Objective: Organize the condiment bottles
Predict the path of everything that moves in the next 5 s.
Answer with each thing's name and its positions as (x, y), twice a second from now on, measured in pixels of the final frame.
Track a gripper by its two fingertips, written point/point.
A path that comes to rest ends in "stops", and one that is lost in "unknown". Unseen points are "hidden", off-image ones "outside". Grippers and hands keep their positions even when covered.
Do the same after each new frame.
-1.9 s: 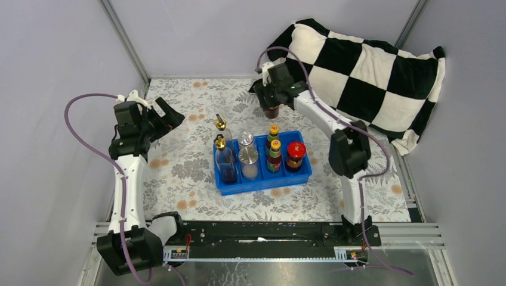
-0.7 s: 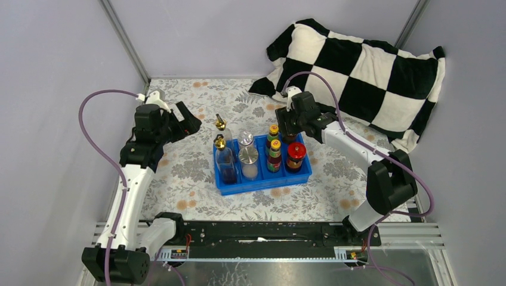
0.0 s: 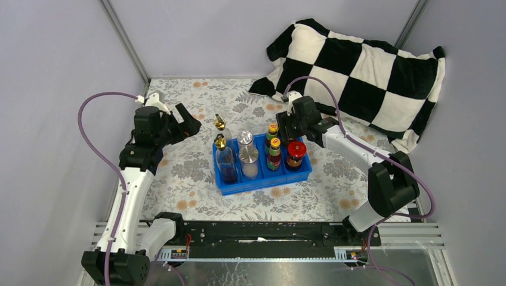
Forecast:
blue plastic bin: (263, 161) (263, 161) (263, 161) (263, 161) (263, 160) (263, 160) (263, 160) (263, 160) (261, 158) (259, 151) (259, 144)
jar with red lid: (295, 156) (296, 157) (296, 158) (296, 160) (295, 159) (292, 156) (292, 156) (292, 155) (291, 152) (289, 147) (289, 142)
yellow-capped sauce bottle with red label: (274, 155) (274, 155) (274, 154) (274, 154) (274, 153) (274, 153) (274, 153) (274, 153) (272, 151) (270, 144) (270, 137)
yellow-capped sauce bottle with green neck: (271, 140) (271, 140) (269, 140) (268, 140) (267, 140) (267, 140) (267, 140) (267, 139) (265, 138) (264, 131) (266, 124)
glass shaker with white grains: (249, 162) (249, 162) (249, 162) (249, 161) (249, 161) (249, 161) (249, 161) (249, 161) (248, 159) (245, 151) (246, 143)
glass shaker with silver lid: (246, 146) (246, 146) (246, 146) (246, 146) (246, 145) (246, 145) (246, 145) (246, 145) (244, 143) (243, 135) (245, 127)
gold-spouted bottle with dark liquid: (226, 162) (226, 162) (226, 162) (226, 162) (227, 162) (229, 161) (229, 161) (229, 160) (228, 158) (226, 148) (227, 138)
gold-spouted clear bottle: (225, 141) (225, 141) (225, 141) (225, 141) (225, 141) (225, 141) (225, 141) (225, 140) (224, 138) (223, 128) (226, 118)
robot's left gripper: (181, 130)/(200, 122) (181, 130)/(201, 122) (181, 131)/(201, 123) (182, 133)/(201, 125) (191, 155)/(208, 148) (201, 158)/(219, 151) (199, 164)/(216, 155) (211, 158)/(216, 155) (213, 154)/(216, 152) (211, 142)/(213, 140) (215, 129)/(217, 128)
robot's right gripper: (279, 133)/(293, 129) (281, 137)/(294, 132) (275, 138)/(292, 133) (288, 120)/(306, 116) (302, 155)/(316, 154) (301, 152)/(308, 151) (303, 151)/(305, 151) (302, 150)/(304, 150) (302, 148)/(304, 148) (297, 143)/(300, 143) (300, 139)/(302, 139)

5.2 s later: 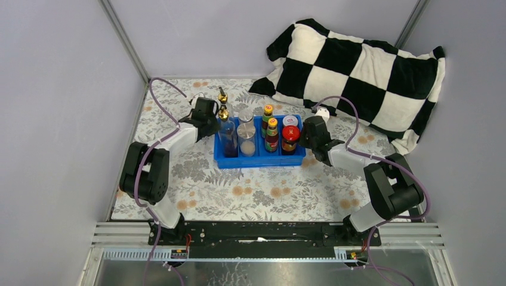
robot's left gripper: (214, 128)/(217, 127) (198, 129)/(208, 122) (191, 127)/(201, 120) (186, 137)/(204, 126) (189, 138)/(208, 128) (190, 141)/(209, 131) stops
robot's right gripper: (300, 137)/(302, 138) (300, 139)/(305, 141) (307, 138)/(315, 140) (296, 127)/(305, 127) (271, 132)/(285, 127) (269, 126)/(279, 122) (268, 126)/(275, 123) (261, 128)/(275, 122) (278, 119)/(299, 113) (289, 135)/(310, 130) (281, 135)/(301, 130)

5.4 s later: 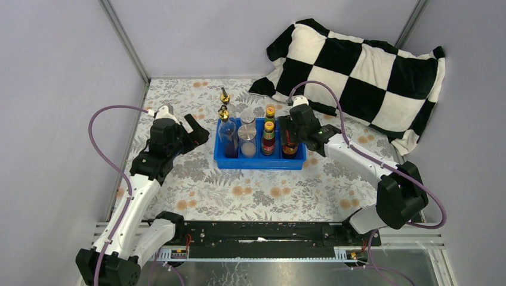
robot's left gripper: (189, 141)/(208, 132) (189, 141)/(208, 132) (189, 142)/(208, 132) (189, 143)/(208, 134) (191, 146)/(209, 139) (214, 135)/(232, 134) (240, 137)/(257, 144) (251, 143)/(265, 154) (261, 143)/(270, 157) (257, 140)/(266, 153) (248, 137)/(259, 148)
robot's right gripper: (283, 136)/(301, 132) (286, 137)/(302, 134) (288, 142)/(303, 138) (289, 138)/(310, 134) (295, 141)/(316, 138) (294, 147)/(313, 141) (284, 156)/(297, 145) (298, 138)/(302, 137) (301, 140)/(303, 134) (301, 142)/(303, 136) (302, 146)/(307, 140)

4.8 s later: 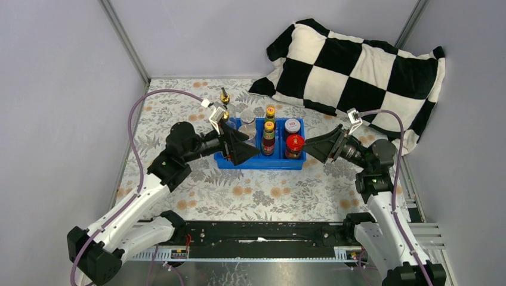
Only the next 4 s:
blue plastic bin: (260, 143) (260, 143) (260, 143) (260, 143) (260, 143) (260, 143) (260, 139) (259, 134) (259, 133)
dark jar with white lid: (292, 130) (292, 130) (292, 130) (292, 130) (292, 130) (291, 130) (290, 125) (289, 121) (289, 120)
jar with red lid: (294, 146) (294, 146) (294, 146) (294, 146) (294, 146) (294, 145) (293, 140) (292, 135) (291, 134)
yellow-capped sauce bottle with red label: (268, 138) (268, 138) (268, 138) (268, 138) (268, 138) (268, 138) (268, 134) (268, 130) (267, 128)
yellow-capped sauce bottle with green neck: (270, 124) (270, 124) (270, 124) (270, 124) (270, 124) (270, 123) (269, 119) (268, 115) (268, 114)
glass shaker with white grains: (247, 141) (247, 141) (247, 141) (247, 141) (247, 141) (247, 141) (248, 138) (248, 133) (247, 131)
glass shaker with silver lid: (248, 126) (248, 126) (248, 126) (248, 126) (248, 126) (248, 126) (248, 123) (247, 118) (247, 116)
gold-spouted bottle with dark liquid: (229, 136) (229, 136) (229, 136) (229, 136) (229, 136) (229, 136) (229, 133) (228, 129) (228, 126)
robot's left gripper: (251, 138)/(261, 150) (245, 139)/(258, 149) (244, 141)/(257, 149) (238, 159)/(253, 162) (232, 178)/(249, 176) (229, 171)/(245, 168) (224, 168)/(240, 163) (219, 161)/(234, 156) (210, 145)/(229, 138)
robot's right gripper: (302, 145)/(305, 140) (302, 145)/(307, 140) (301, 146)/(307, 142) (310, 150)/(326, 151) (304, 168)/(320, 171) (296, 171)/(311, 172) (290, 160)/(306, 161) (289, 155)/(304, 156) (290, 147)/(311, 148)

